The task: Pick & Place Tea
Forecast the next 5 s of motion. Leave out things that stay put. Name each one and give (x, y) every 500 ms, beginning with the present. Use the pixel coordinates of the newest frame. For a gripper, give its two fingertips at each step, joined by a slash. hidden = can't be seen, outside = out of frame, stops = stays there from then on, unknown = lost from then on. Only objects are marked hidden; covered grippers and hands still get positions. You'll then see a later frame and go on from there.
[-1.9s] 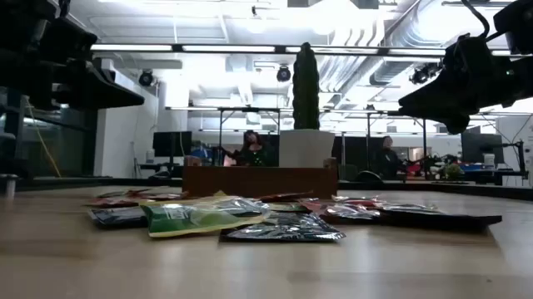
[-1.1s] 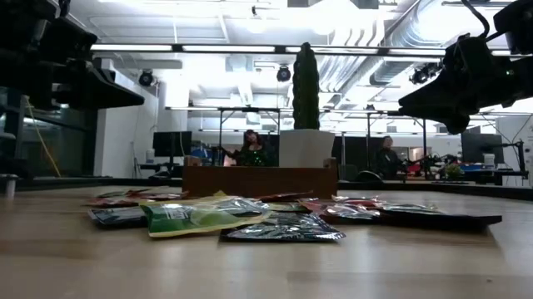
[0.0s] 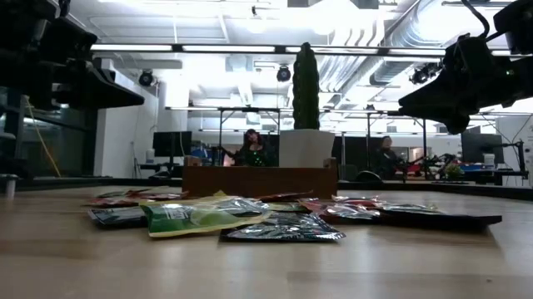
robot's left gripper: (141, 106)/(141, 106) (143, 100)/(143, 101) (145, 94)/(144, 94) (151, 104)/(141, 107) (147, 137)/(132, 130) (152, 171)/(137, 166) (157, 184)/(139, 178) (155, 187)/(136, 181) (151, 197)/(132, 190) (140, 197)/(121, 189) (131, 195)/(111, 186)

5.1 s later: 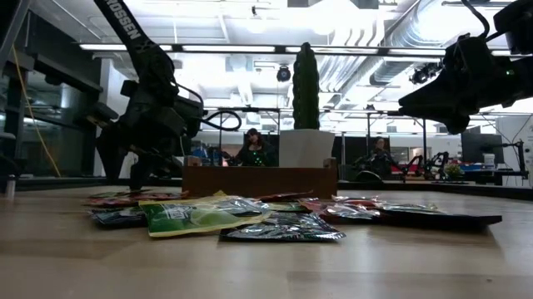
yellow tea packet: (117, 194) (115, 194) (113, 194) (157, 152) (200, 111) (216, 93) (218, 83) (218, 79) (220, 78) (221, 82) (220, 85)
robot's left gripper: (130, 196)/(111, 186) (127, 194)/(123, 192) (126, 190)/(126, 190) (155, 151)/(155, 151) (186, 104)/(186, 104) (204, 100)/(204, 100) (198, 88)/(198, 88) (204, 82)/(204, 82) (204, 83)/(204, 83) (204, 90)/(204, 90) (204, 90)/(204, 90)
robot's right gripper: (399, 105)/(399, 112) (399, 105)/(399, 112) (399, 105)/(399, 112) (399, 105)/(399, 112) (395, 86)/(397, 96) (399, 48)/(399, 61) (345, 41)/(348, 51) (262, 52)/(265, 60) (239, 37)/(241, 45) (229, 53)/(231, 61) (221, 68)/(224, 76)

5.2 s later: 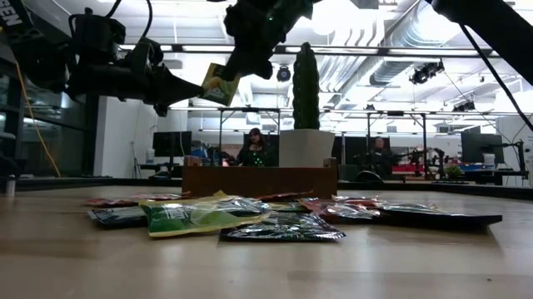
yellow tea packet: (220, 85) (223, 87) (221, 111) (220, 140) (220, 159) (221, 172) (222, 177) stops
robot's left gripper: (204, 90)/(204, 90) (204, 93)/(203, 91) (198, 92)/(197, 82) (190, 90)/(187, 80) (190, 91)/(187, 81) (182, 104)/(175, 92) (161, 127)/(161, 127) (148, 166)/(148, 166) (139, 173)/(139, 173) (135, 178)/(135, 178) (133, 182)/(133, 182)
robot's right gripper: (224, 75)/(226, 79) (226, 79)/(226, 79) (226, 100)/(226, 100) (223, 137)/(223, 137) (223, 148)/(223, 149) (223, 128)/(227, 135) (217, 98)/(221, 106) (204, 103)/(206, 105) (184, 146)/(184, 146) (173, 178)/(173, 178) (178, 180)/(178, 180)

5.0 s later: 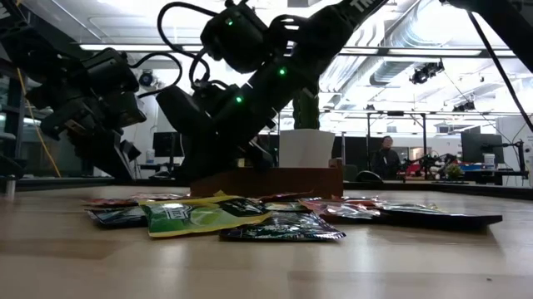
robot's left gripper: (133, 182)/(133, 182) (131, 185)/(131, 185) (133, 186)/(133, 186) (137, 188)/(137, 188) (137, 189)/(137, 189) (136, 189)/(136, 189) (136, 189)/(136, 189) (137, 185)/(136, 184) (136, 193)/(129, 183) (135, 207)/(129, 190) (133, 206)/(129, 189)
robot's right gripper: (178, 180)/(178, 180) (182, 136)/(182, 136) (186, 159)/(186, 159) (183, 147)/(183, 147) (154, 156)/(154, 156) (170, 184)/(170, 184) (171, 197)/(171, 197) (171, 206)/(171, 206) (170, 206)/(170, 206) stops

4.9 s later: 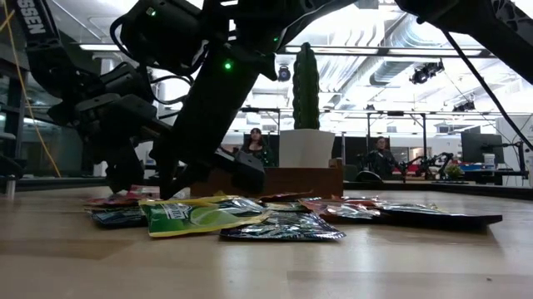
red-orange tea packet: (155, 193) (154, 188) (153, 188) (160, 137) (175, 86) (179, 68) (183, 50) (186, 40) (191, 49) (228, 91) (263, 135)
robot's left gripper: (134, 207)/(129, 188) (128, 200)/(128, 199) (128, 198)/(128, 198) (151, 133)/(151, 133) (161, 90)/(161, 90) (171, 51)/(171, 51) (174, 46)/(174, 46) (173, 46)/(173, 46) (175, 48)/(173, 45) (176, 51)/(162, 34) (176, 51)/(161, 33)
robot's right gripper: (167, 204)/(167, 204) (165, 203)/(165, 203) (144, 120)/(144, 120) (153, 44)/(154, 45) (174, 20)/(177, 25) (198, 5)/(202, 13) (194, 13)/(205, 36) (195, 24)/(201, 35) (202, 35)/(202, 35) (245, 75)/(245, 75) (268, 128)/(268, 128)

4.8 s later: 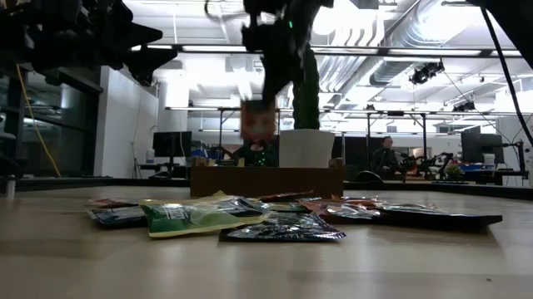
red-orange tea packet: (258, 120) (269, 156) (267, 163) (269, 178) stops
robot's left gripper: (176, 51)/(161, 33) (175, 54)/(161, 36) (175, 55)/(161, 37) (171, 66)/(155, 46) (142, 110)/(122, 87) (119, 132)/(96, 109) (103, 144)/(79, 119) (98, 160)/(77, 133) (91, 171)/(86, 139) (96, 181)/(99, 156) (105, 181)/(110, 157)
robot's right gripper: (266, 106)/(266, 106) (275, 146)/(275, 146) (270, 143)/(271, 143) (267, 127)/(270, 130) (218, 86)/(218, 87) (174, 108)/(174, 108) (153, 145)/(153, 145) (152, 150)/(152, 150) (152, 171)/(152, 171) (148, 167)/(148, 167) (147, 192)/(147, 192)

